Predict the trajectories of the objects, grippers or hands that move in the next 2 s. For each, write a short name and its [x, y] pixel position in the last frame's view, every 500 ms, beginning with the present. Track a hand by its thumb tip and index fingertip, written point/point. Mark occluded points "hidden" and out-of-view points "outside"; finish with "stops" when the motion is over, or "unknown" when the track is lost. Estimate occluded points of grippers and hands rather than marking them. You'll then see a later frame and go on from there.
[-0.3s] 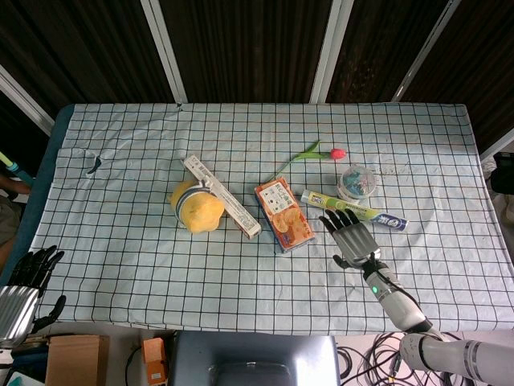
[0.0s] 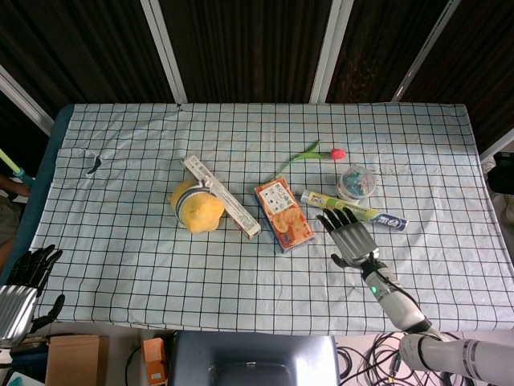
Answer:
right hand: [333, 255]/[317, 216] [327, 247]/[313, 213] [322, 245]/[308, 218] [363, 269]/[357, 234] [410, 296]/[415, 251]

